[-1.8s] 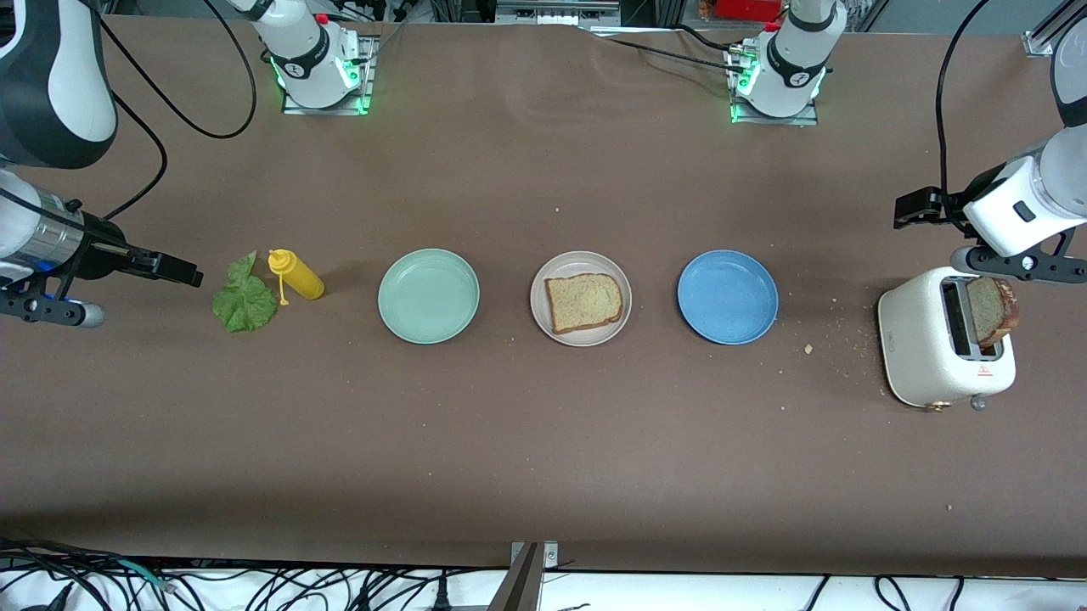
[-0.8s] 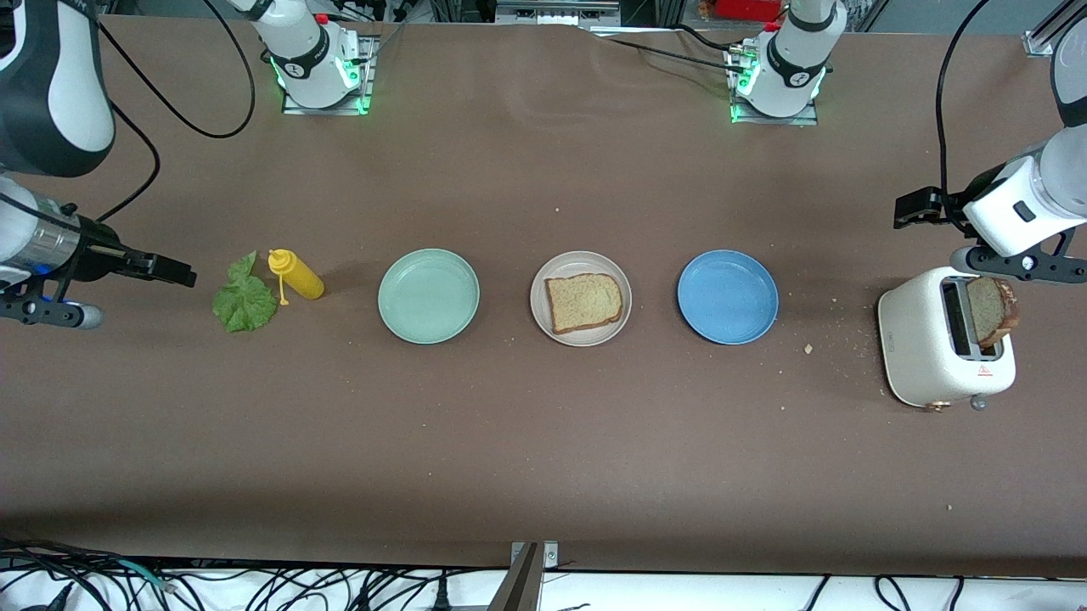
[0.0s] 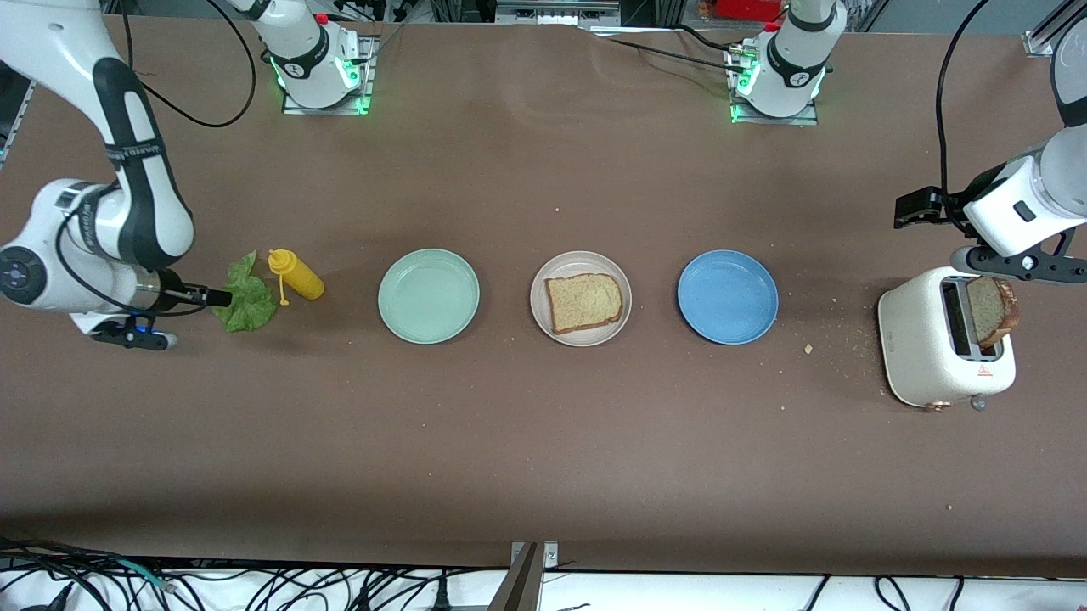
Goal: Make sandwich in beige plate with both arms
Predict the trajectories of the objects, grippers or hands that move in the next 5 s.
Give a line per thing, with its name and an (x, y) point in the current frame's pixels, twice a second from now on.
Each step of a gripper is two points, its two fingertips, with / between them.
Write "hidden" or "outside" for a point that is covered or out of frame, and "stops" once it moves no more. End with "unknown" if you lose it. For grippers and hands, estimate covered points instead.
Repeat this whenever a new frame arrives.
green lettuce leaf: (245, 299) (245, 299) (243, 296) (235, 289) (226, 295) (216, 302) (299, 309) (480, 314) (563, 308) (590, 300) (590, 297)
robot's right gripper: (181, 291)/(225, 298) (200, 286)/(241, 293) (215, 283)/(252, 291) (234, 286)/(243, 287) (206, 300)/(211, 300) (153, 295)/(157, 296) (293, 296)/(296, 298) (481, 310)/(483, 313) (565, 296)/(566, 299) (594, 283)/(595, 286) (583, 278)/(584, 281)

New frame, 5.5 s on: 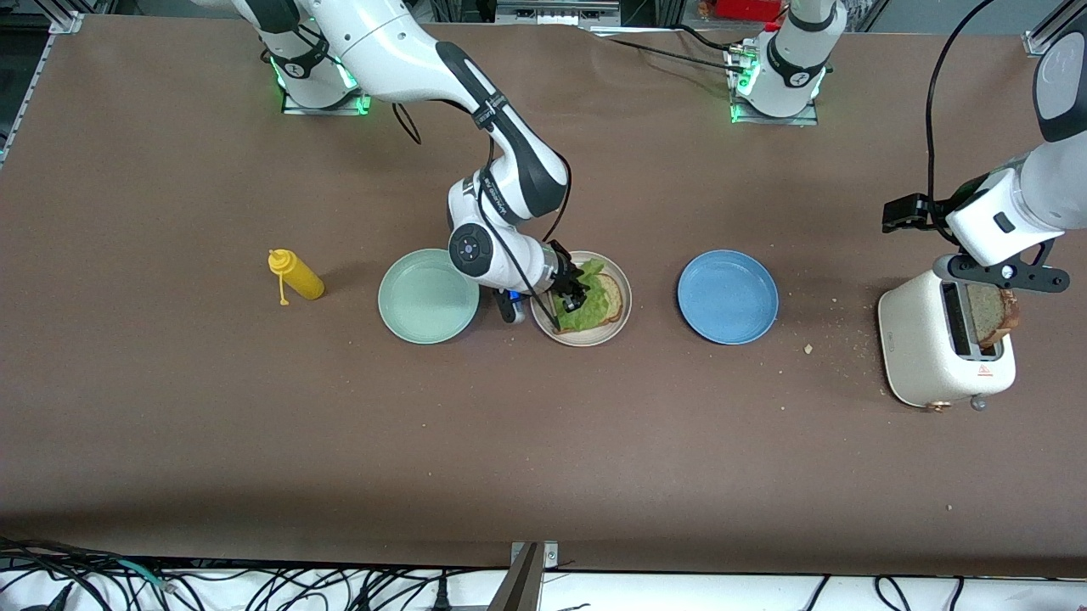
toasted bread slice: (990, 312) (990, 312) (990, 312) (990, 312) (992, 312) (1004, 306) (998, 291) (881, 281) (695, 280) (582, 276) (562, 282)
robot's left gripper: (888, 225)/(951, 235) (889, 225)/(952, 235) (958, 237)/(1024, 242) (990, 290)/(1052, 293) (986, 299)/(1027, 301) (1006, 297)/(1014, 297) (1043, 269)/(1048, 269) (897, 247)/(902, 248) (714, 268)/(716, 269) (591, 271)/(593, 273) (587, 279)/(589, 281)
robot's right gripper: (579, 274)/(584, 286) (549, 282)/(564, 324) (440, 271)/(471, 313) (269, 281)/(317, 308) (178, 287)/(236, 300) (128, 298)/(186, 302) (77, 290)/(143, 292) (93, 281)/(156, 287) (103, 284)/(164, 290) stops

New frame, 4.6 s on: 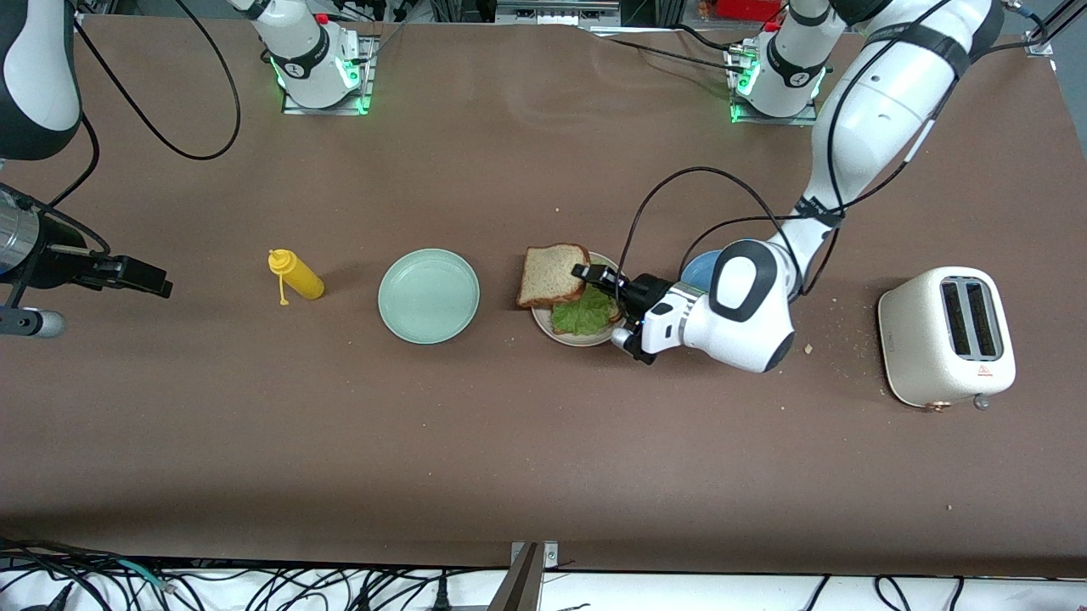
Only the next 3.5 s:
toasted bread slice: (552, 275) (565, 284) (576, 290) stops
robot's left gripper: (576, 268)/(577, 270) (593, 282)/(594, 284) (601, 281)/(609, 292) (636, 287)/(653, 315) (688, 285)/(716, 318) (784, 272)/(835, 296) (882, 237)/(950, 253) (882, 222)/(949, 231)

